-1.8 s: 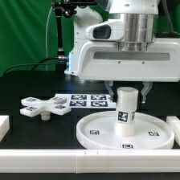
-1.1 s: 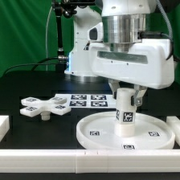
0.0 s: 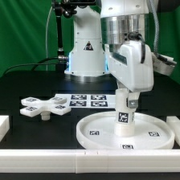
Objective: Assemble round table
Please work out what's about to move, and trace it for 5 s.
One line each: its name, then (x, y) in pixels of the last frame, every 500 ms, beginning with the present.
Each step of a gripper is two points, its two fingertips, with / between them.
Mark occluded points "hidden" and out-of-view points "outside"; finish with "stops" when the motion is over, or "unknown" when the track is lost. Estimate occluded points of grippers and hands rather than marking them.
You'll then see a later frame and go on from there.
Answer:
gripper: (125, 100)/(132, 106) (120, 99)/(140, 106) (114, 102)/(145, 104) (114, 104)/(146, 103) (117, 105)/(142, 99) (118, 106)/(136, 98) (124, 107)/(130, 97) (132, 108)/(127, 97) (134, 108)/(121, 97) (131, 106)/(123, 99) (126, 106)/(125, 99)

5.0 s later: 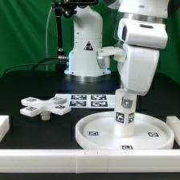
gripper: (126, 106)/(125, 99) (122, 104)/(132, 100) (120, 103)/(136, 101) (118, 102)/(138, 103) (118, 101)/(137, 104) (119, 101)/(133, 105) (121, 100)/(135, 107) (122, 98)/(146, 105) (122, 99)/(146, 106) (112, 90)/(139, 93) (110, 90)/(138, 92)

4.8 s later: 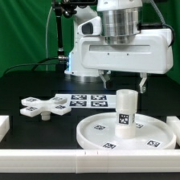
gripper: (111, 89)/(138, 92) (99, 91)/(129, 90) (96, 93)/(124, 89) (50, 90)/(77, 87) (42, 90)/(70, 86) (24, 91)/(53, 89) (22, 95)/(51, 93) (30, 97)/(59, 95) (30, 100)/(58, 99) (31, 102)/(59, 100) (30, 104)/(57, 102)

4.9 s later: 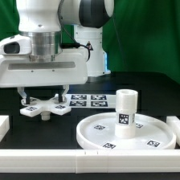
white cross-shaped table base: (45, 107) (45, 107) (45, 107) (45, 107) (53, 102) (73, 90) (92, 79) (106, 72) (114, 72) (126, 75) (126, 81)
gripper: (30, 104)/(57, 102) (30, 104)/(58, 103) (32, 105)/(60, 103) (32, 107)/(59, 105) (35, 107)/(56, 106) (38, 105)/(57, 103) (69, 83)/(89, 82) (94, 71)/(116, 69) (102, 71)/(125, 69) (114, 73)/(137, 72) (114, 79)/(137, 78)

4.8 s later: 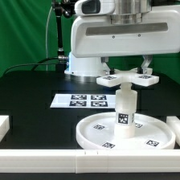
white cross-shaped table base: (127, 80) (126, 82) (125, 85) (125, 86) (126, 86) (128, 86) (129, 86) (129, 86) stops
gripper: (115, 78)/(138, 77) (114, 83)/(136, 82) (113, 85)/(136, 84) (113, 85)/(136, 84) (113, 85)/(136, 85) (120, 84)/(138, 87) (125, 84)/(133, 88) (130, 83)/(129, 89) (132, 81)/(129, 90) (133, 73)/(133, 80) (127, 73)/(146, 77)

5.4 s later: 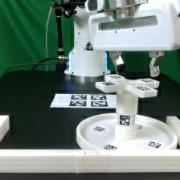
gripper: (124, 74)/(151, 75) (117, 76)/(152, 74) (115, 77)/(149, 73) (118, 79)/(141, 73) (121, 80)/(134, 73) (123, 85)/(131, 77) (124, 89)/(131, 81) (122, 91)/(130, 82) (123, 89)/(128, 83) (119, 89)/(131, 84) (117, 86)/(139, 85)

